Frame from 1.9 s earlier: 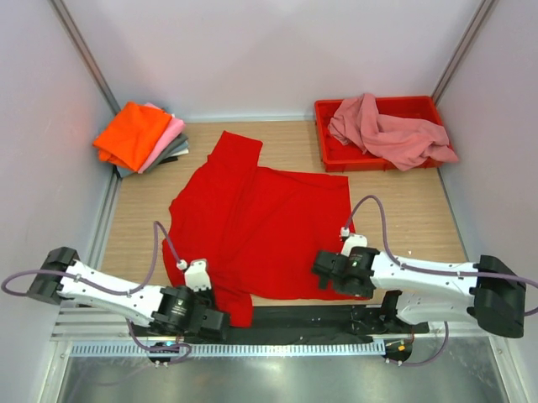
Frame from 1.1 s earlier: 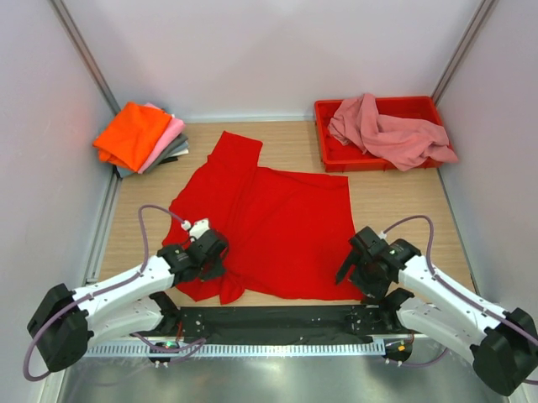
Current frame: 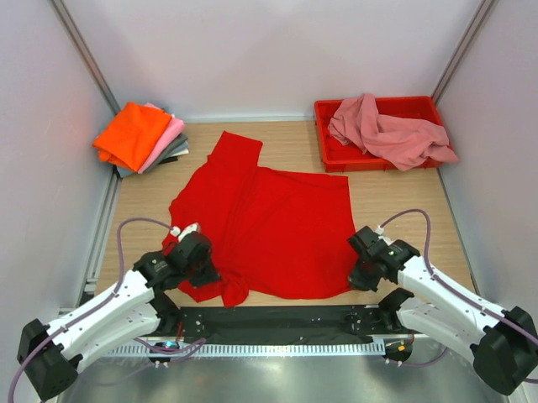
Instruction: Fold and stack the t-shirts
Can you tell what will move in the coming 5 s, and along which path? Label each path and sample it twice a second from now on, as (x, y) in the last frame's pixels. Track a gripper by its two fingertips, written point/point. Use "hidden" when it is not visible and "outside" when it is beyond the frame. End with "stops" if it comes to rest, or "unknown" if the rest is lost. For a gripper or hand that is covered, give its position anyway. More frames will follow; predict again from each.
red t-shirt: (258, 227) (258, 223) (262, 221) (262, 216) (262, 213) stops
robot's left gripper: (219, 277)/(219, 276) (201, 279)/(201, 279) (193, 261)/(193, 260) (198, 225)/(198, 225) (196, 212)/(196, 212) (205, 192)/(206, 192) (183, 198)/(209, 196) (198, 251)/(200, 249) stops
robot's right gripper: (351, 286)/(351, 286) (355, 272)/(355, 272) (365, 265)/(365, 265) (351, 244)/(351, 244) (354, 231)/(354, 231) (351, 230)/(351, 230) (343, 210)/(369, 219) (251, 208)/(255, 207) (207, 225)/(208, 224) (214, 225)/(215, 225) (249, 181)/(254, 180)

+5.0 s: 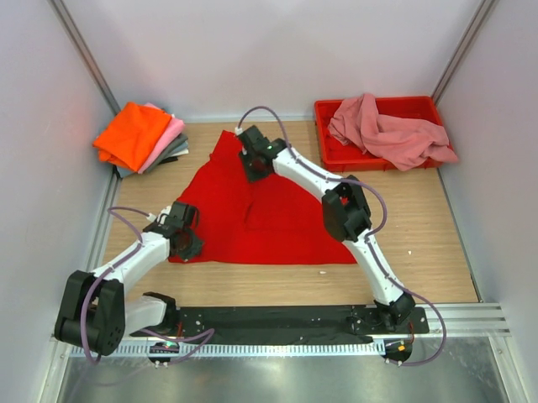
red t-shirt: (261, 210) (261, 211) (261, 211) (267, 223) (270, 237) (272, 242) stops
robot's left gripper: (197, 252)/(197, 252) (188, 252)/(199, 244) (204, 235)/(213, 229) (206, 273)/(217, 268) (199, 251)/(215, 244) (182, 233)/(204, 228) (179, 243)/(201, 238) (187, 211)/(207, 203) (200, 166)/(215, 161) (204, 162)/(214, 159) (217, 162)/(217, 162)
robot's right gripper: (249, 181)/(254, 179) (291, 168)/(313, 166) (311, 226)/(332, 228) (325, 244)/(347, 251) (342, 212)/(362, 221) (350, 213)/(365, 220) (358, 205)/(361, 206) (357, 201)/(357, 202) (350, 199)/(350, 199) stops

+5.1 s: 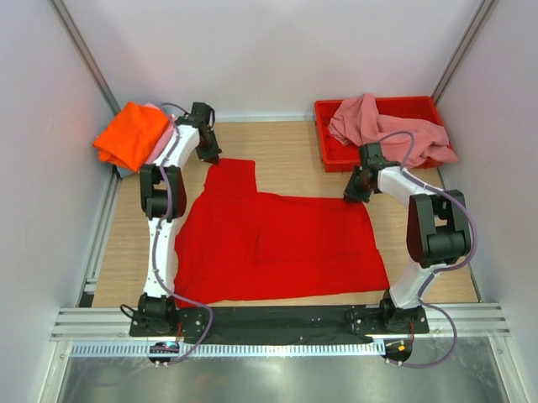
red t-shirt: (272, 242) (272, 242) (276, 247) (277, 252) (277, 255) (278, 258) (278, 260) (279, 260) (279, 260) (279, 258) (273, 241)
robot's left gripper: (217, 163)/(218, 163) (205, 154)/(205, 154) (194, 185)/(194, 185) (183, 204)/(183, 204) (174, 228)/(175, 228) (170, 243)/(171, 243) (170, 250)/(171, 249) (162, 254)/(179, 246) (186, 252)/(199, 246) (204, 255)/(217, 251) (237, 174)/(250, 169)
robot's right gripper: (346, 200)/(346, 200) (353, 195)/(353, 195) (357, 205)/(358, 205) (361, 210)/(361, 210) (363, 215)/(363, 215) (364, 226)/(364, 226) (370, 228)/(370, 228) (363, 226)/(383, 247) (327, 217)/(349, 227) (320, 221)/(342, 229) (286, 238)/(308, 244)

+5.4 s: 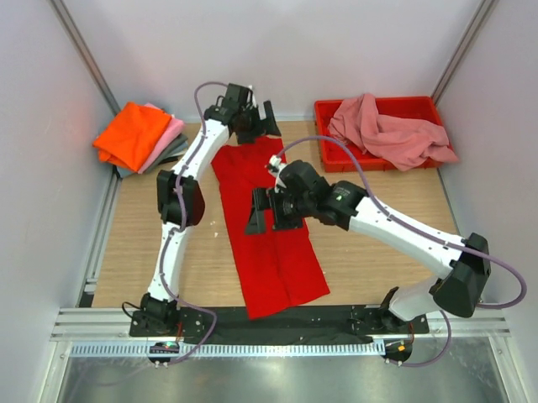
red t-shirt: (268, 225) (268, 225) (268, 225) (272, 212) (277, 196) (277, 196) (277, 196) (277, 196) (277, 199) (275, 207) (272, 195)
robot's left gripper: (257, 141)/(280, 133) (204, 181)/(233, 174) (180, 244)/(210, 237) (177, 245)/(208, 238) (175, 245)/(206, 236) (203, 263)/(231, 256) (230, 269)/(251, 264) (238, 266)/(254, 261) (249, 269)/(254, 268) (250, 284)/(250, 284) (245, 252)/(245, 252)
robot's right gripper: (246, 231)/(272, 228) (273, 155)/(298, 157) (245, 179)/(264, 180) (261, 151)/(279, 156) (262, 147)/(281, 151) (306, 179)/(331, 183) (323, 254)/(343, 263) (316, 257)/(328, 263) (316, 261)/(321, 263) (320, 271)/(320, 271) (311, 239)/(311, 239)

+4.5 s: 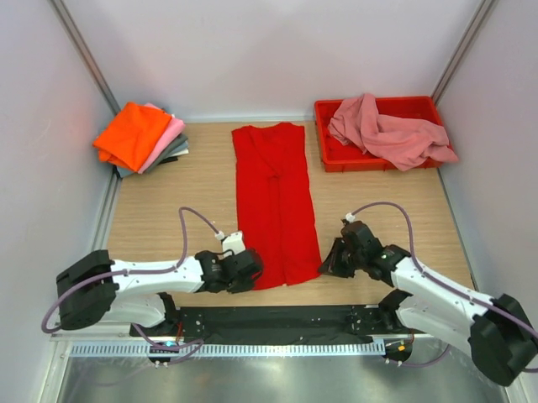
red t-shirt: (275, 207) (272, 196) (272, 187) (272, 184) (272, 183) (272, 183) (272, 183) (272, 183) (272, 183) (275, 201) (273, 214)
robot's left gripper: (250, 284)/(250, 284) (245, 252)/(245, 252) (242, 219)/(242, 219) (243, 203)/(243, 203) (214, 178)/(240, 171) (215, 245)/(239, 237) (224, 240)/(245, 233) (227, 242)/(244, 236) (240, 233)/(241, 233) (248, 244)/(248, 244) (233, 244)/(234, 244)
robot's right gripper: (320, 271)/(320, 271) (311, 238)/(311, 238) (312, 203)/(312, 203) (309, 195)/(309, 195) (311, 175)/(333, 183) (314, 228)/(330, 235) (309, 228)/(318, 232) (308, 230)/(310, 231) (308, 231)/(309, 231) (317, 248)/(317, 248) (321, 247)/(322, 247)

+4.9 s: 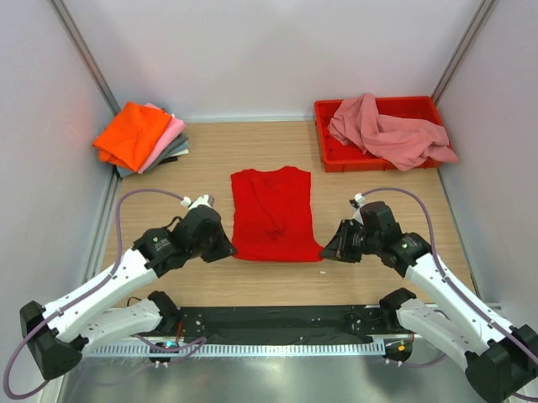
red t-shirt: (273, 216) (271, 206) (270, 202) (271, 195) (272, 194) (272, 194) (279, 195) (275, 189) (248, 163) (218, 137) (205, 101)
robot's left gripper: (234, 249)/(234, 249) (226, 215)/(227, 215) (230, 177)/(231, 177) (221, 157)/(241, 142) (215, 172)/(237, 159) (225, 192)/(247, 181) (254, 185)/(255, 184) (252, 173)/(252, 173) (237, 139)/(237, 139) (214, 109)/(214, 109) (192, 73)/(192, 73)
robot's right gripper: (321, 254)/(321, 254) (317, 219)/(317, 220) (311, 183)/(311, 183) (306, 130)/(325, 142) (315, 168)/(337, 179) (326, 201)/(349, 209) (331, 229)/(354, 236) stops

